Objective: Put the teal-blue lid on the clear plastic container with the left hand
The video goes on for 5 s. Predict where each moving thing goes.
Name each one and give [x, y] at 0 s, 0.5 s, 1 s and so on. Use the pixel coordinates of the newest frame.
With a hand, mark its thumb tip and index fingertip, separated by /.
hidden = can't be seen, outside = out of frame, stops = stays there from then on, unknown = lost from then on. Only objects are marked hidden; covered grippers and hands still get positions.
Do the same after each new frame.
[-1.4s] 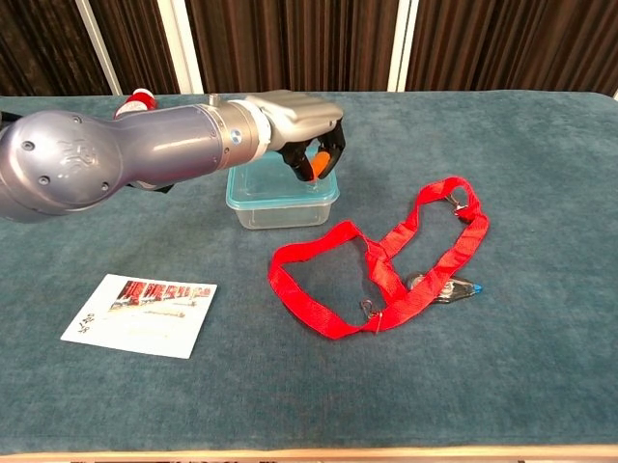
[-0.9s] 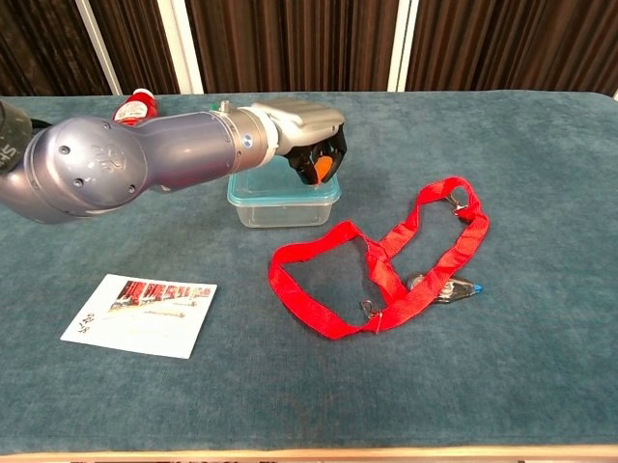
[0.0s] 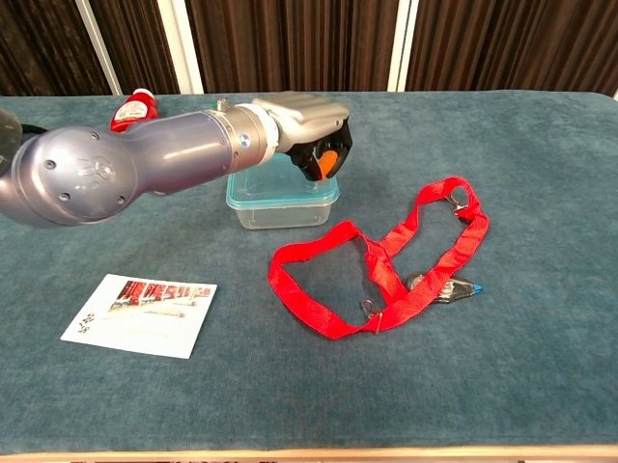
left robot hand: [332, 152]/[328, 176] [335, 153]/[331, 178] [338, 168]/[333, 193] [337, 177]/[332, 202] [329, 180]/[323, 206] [326, 182]/[321, 206] [325, 183]/[319, 208] [326, 185]/[318, 210] [313, 163]/[313, 176] [292, 125]/[305, 118] [66, 134]/[97, 58]

